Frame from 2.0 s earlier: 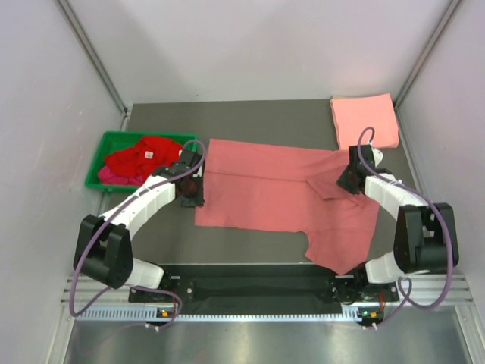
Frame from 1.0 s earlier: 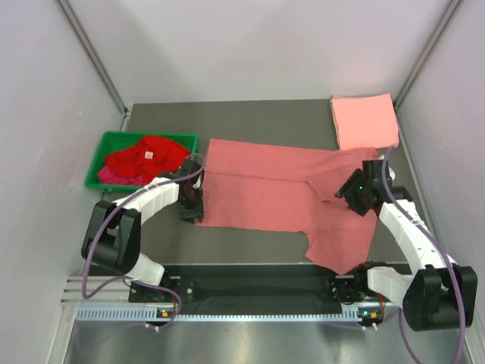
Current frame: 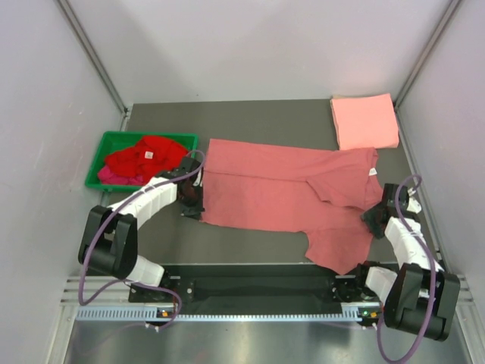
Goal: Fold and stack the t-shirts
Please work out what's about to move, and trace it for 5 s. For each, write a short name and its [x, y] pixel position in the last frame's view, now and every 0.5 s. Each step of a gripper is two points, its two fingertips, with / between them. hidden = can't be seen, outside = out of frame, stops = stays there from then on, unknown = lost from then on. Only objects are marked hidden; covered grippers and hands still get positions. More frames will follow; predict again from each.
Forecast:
dusty red t-shirt: [298, 196] [298, 196] [299, 193] [300, 189] [300, 186] [299, 183] [299, 182] [299, 182] [299, 182] [298, 181] [295, 177]
robot's left gripper: [201, 218]/[201, 218] [202, 214]/[202, 214] [204, 207]/[204, 207] [202, 188]/[202, 188] [206, 178]/[206, 178] [205, 175]/[205, 175] stops
robot's right gripper: [366, 222]/[372, 230] [372, 227]/[372, 227] [373, 219]/[373, 219] [374, 212]/[374, 212] [376, 200]/[376, 200] [374, 191]/[374, 191] [373, 177]/[375, 179] [366, 203]/[372, 212] [359, 225]/[366, 236] [365, 228]/[365, 228] [371, 198]/[371, 198]

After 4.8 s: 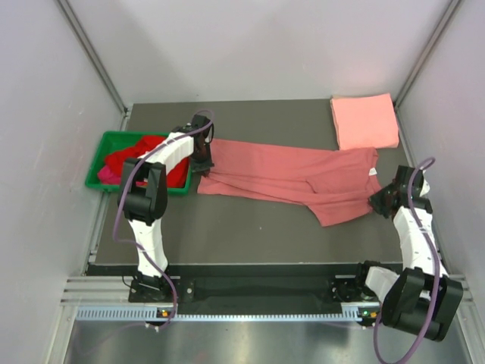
robot's left gripper: [206, 175]/[206, 175] [206, 173]/[206, 173] [206, 174]/[206, 174] [204, 164]/[207, 164] [203, 164]/[207, 163] [213, 163]/[216, 163] [203, 170]/[206, 170] [202, 170]/[206, 170] [202, 170]/[206, 170] [211, 163]/[216, 162] [220, 173]/[224, 172]
robot's right gripper: [371, 203]/[371, 203] [375, 183]/[375, 183] [373, 178]/[373, 178] [372, 182]/[372, 182] [372, 182]/[372, 182] [370, 176]/[370, 176] [364, 165]/[364, 165] [358, 157]/[358, 157] [355, 154]/[362, 156] [332, 184]/[339, 189] [329, 184]/[329, 184]

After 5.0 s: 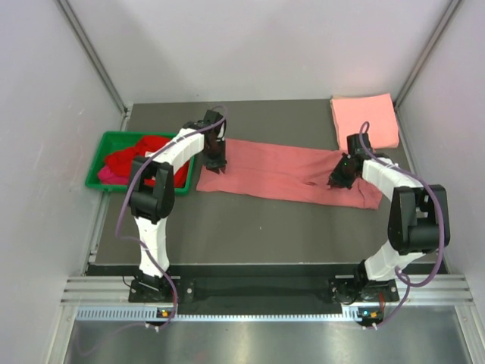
robot's left gripper: [220, 173]/[224, 172] [218, 175]/[223, 174] [216, 178]/[220, 177] [214, 180]/[218, 180] [216, 178]/[221, 178] [219, 178]/[224, 178] [214, 187]/[218, 187] [210, 193]/[215, 193] [243, 157]/[250, 156] [232, 173]/[240, 173] [201, 190]/[209, 191]
robot's right gripper: [329, 184]/[329, 184] [321, 166]/[321, 166] [311, 163]/[311, 163] [311, 163]/[311, 163] [316, 161]/[322, 163] [348, 187]/[350, 188] [368, 205]/[369, 206] [371, 206]/[372, 206] [371, 173]/[374, 175] [350, 184]/[355, 188] [359, 194]/[365, 201]

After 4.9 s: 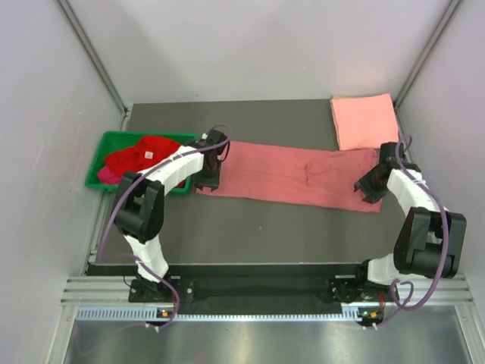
dusty red t-shirt: [292, 176] [292, 176] [299, 179] [305, 182] [306, 183] [307, 184] [307, 190] [306, 192] [306, 193] [305, 193] [302, 194]
robot's left gripper: [203, 189]/[211, 190] [199, 189]/[207, 190] [209, 192]/[216, 193] [210, 198]/[218, 199] [210, 198]/[218, 198] [214, 202]/[214, 202] [211, 221]/[211, 221] [205, 214]/[210, 214] [221, 197]/[226, 198] [217, 201]/[221, 201] [207, 189]/[215, 190]
robot's right gripper: [357, 192]/[363, 199] [365, 204]/[372, 211] [372, 209]/[372, 209] [388, 215]/[388, 215] [388, 214]/[388, 214] [390, 216]/[390, 216] [393, 218]/[393, 218] [394, 221]/[394, 221] [394, 220]/[394, 220] [393, 218]/[395, 220] [389, 202]/[395, 208]

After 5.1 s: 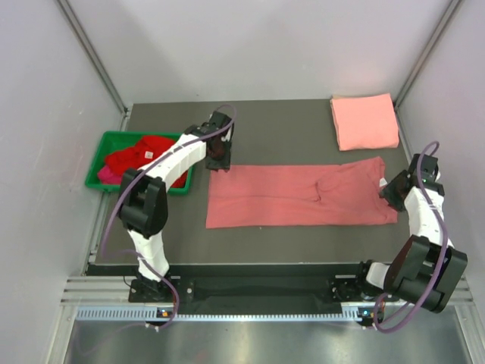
dusty red t-shirt: [301, 194] [301, 194] [299, 196] [296, 197] [293, 198] [282, 199] [265, 197] [257, 179] stops
robot's left gripper: [219, 171]/[226, 171] [225, 178]/[231, 178] [213, 188]/[219, 188] [209, 191]/[215, 191] [204, 196]/[210, 196] [181, 209]/[187, 209] [180, 182]/[187, 182] [204, 201]/[210, 201] [219, 219]/[225, 220] stops
robot's right gripper: [383, 198]/[389, 204] [376, 193]/[383, 200] [362, 176]/[371, 183] [340, 164]/[349, 169] [330, 164]/[339, 169] [318, 161]/[319, 162] [284, 148]/[285, 148] [261, 131]/[263, 132] [260, 124]/[267, 127] [305, 111]/[311, 114] [321, 136]/[326, 139]

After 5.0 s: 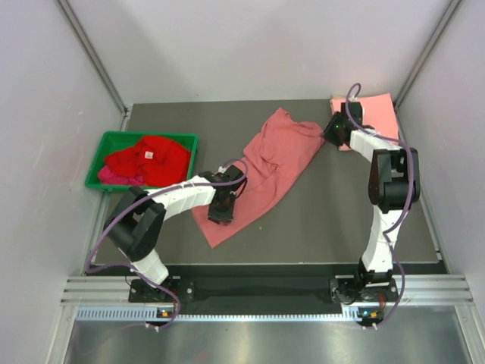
dusty red t-shirt: [256, 177] [258, 173] [260, 170] [262, 167] [262, 167] [262, 167] [262, 167] [262, 167] [262, 167] [263, 168] [271, 177]
robot's left gripper: [220, 223]/[226, 224] [226, 195]/[232, 196] [221, 196]/[227, 197] [207, 169]/[213, 168] [193, 168]/[200, 167] [196, 166]/[202, 165] [196, 166]/[202, 165] [194, 166]/[201, 164] [193, 165]/[200, 164] [203, 168]/[210, 167] [216, 210]/[224, 210]
robot's right gripper: [321, 136]/[326, 139] [324, 136]/[324, 136] [324, 118]/[325, 118] [309, 124]/[315, 128] [249, 217]/[256, 221] [237, 230]/[243, 235] [234, 233]/[239, 237] [235, 236]/[240, 240] [236, 238]/[237, 239] [245, 238]/[245, 238] [280, 256]/[280, 256]

